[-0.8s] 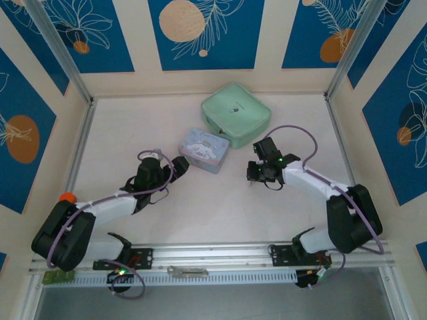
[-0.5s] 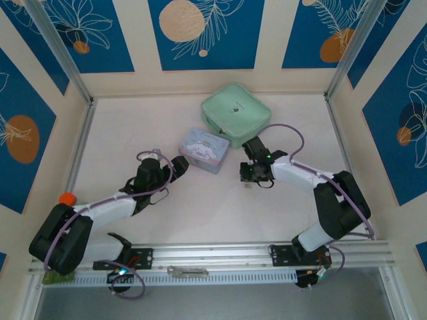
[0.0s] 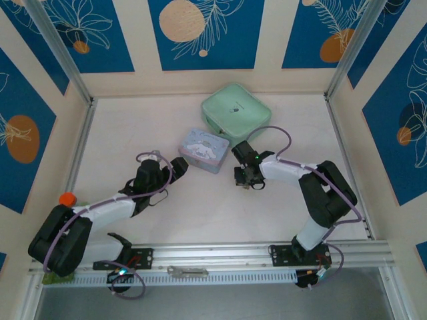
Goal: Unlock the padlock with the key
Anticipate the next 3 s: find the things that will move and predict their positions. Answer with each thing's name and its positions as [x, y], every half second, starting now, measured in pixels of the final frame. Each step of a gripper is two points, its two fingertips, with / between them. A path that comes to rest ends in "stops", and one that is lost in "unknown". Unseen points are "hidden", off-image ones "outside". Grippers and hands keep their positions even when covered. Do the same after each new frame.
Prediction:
robot's left gripper: [171, 173]/[185, 162] [171, 174]/[186, 164] [167, 165]/[183, 156] [127, 150]/[151, 146] [119, 161]/[143, 160] [123, 155]/[147, 155] [124, 153]/[148, 153]
robot's right gripper: [244, 180]/[246, 180] [239, 178]/[250, 177] [261, 150]/[275, 153] [278, 153]/[292, 156] [278, 152]/[294, 153] [273, 149]/[295, 150] [273, 149]/[295, 150]

